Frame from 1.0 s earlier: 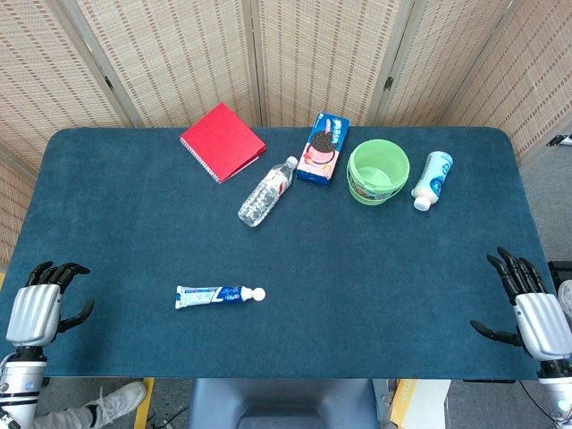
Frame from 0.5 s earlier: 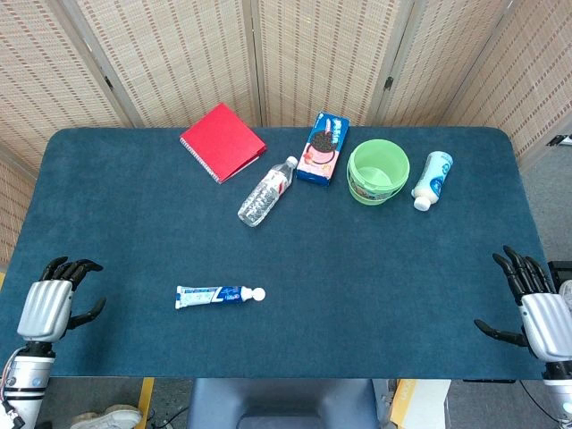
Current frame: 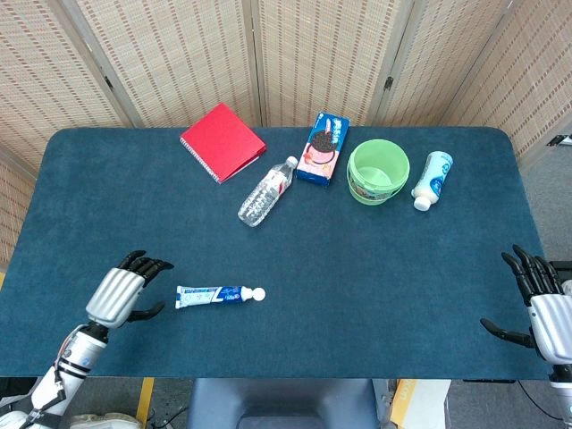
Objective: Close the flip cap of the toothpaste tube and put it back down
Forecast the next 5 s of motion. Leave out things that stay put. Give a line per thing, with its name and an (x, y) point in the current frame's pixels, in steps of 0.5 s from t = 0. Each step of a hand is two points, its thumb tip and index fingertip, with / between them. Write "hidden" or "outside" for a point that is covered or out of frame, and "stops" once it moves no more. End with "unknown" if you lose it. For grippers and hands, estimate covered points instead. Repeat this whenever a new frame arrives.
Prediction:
blue and white toothpaste tube: (219, 296) (219, 296) (219, 295) (217, 291) (216, 288) (217, 287) (222, 273) (244, 273) (266, 291) (275, 294) (274, 295)
left robot hand: (164, 304)/(173, 266) (187, 313)/(205, 274) (195, 309)/(212, 272) (195, 302)/(210, 270) (198, 298)/(208, 273) (200, 296)/(209, 273) (202, 286)/(209, 265) (223, 284)/(230, 265) (242, 301)/(251, 280) (250, 304)/(259, 282) (250, 305)/(259, 283)
right robot hand: (481, 320)/(501, 254) (481, 321)/(502, 255) (482, 321)/(504, 255) (483, 321)/(506, 255) (485, 321)/(509, 256) (486, 321)/(509, 256) (476, 320)/(495, 253) (422, 307)/(419, 240) (363, 298)/(347, 235) (330, 302)/(304, 240) (319, 300)/(291, 237)

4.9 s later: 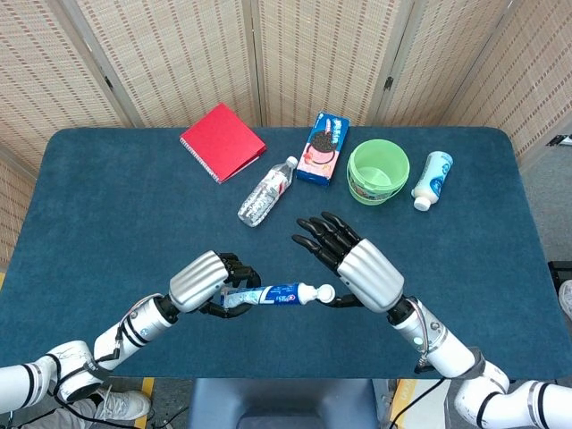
blue and white toothpaste tube: (275, 295) (266, 297) (251, 285) (255, 284) (261, 284) (266, 284) (266, 284) (264, 285) (251, 285) (231, 280) (232, 288)
left robot hand: (250, 305)/(259, 282) (248, 305)/(257, 284) (232, 295)/(240, 274) (237, 294)/(243, 273) (245, 295)/(251, 273) (251, 294)/(257, 273) (252, 293)/(258, 272) (248, 292)/(255, 272) (232, 291)/(240, 273) (214, 288)/(220, 269) (211, 286)/(226, 244)
right robot hand: (321, 301)/(292, 237) (313, 298)/(286, 237) (313, 315)/(294, 243) (299, 318)/(283, 241) (282, 316)/(266, 242) (270, 316)/(252, 243) (266, 316)/(249, 243) (267, 317)/(250, 244) (292, 315)/(276, 237) (333, 307)/(325, 230) (350, 298)/(348, 223)

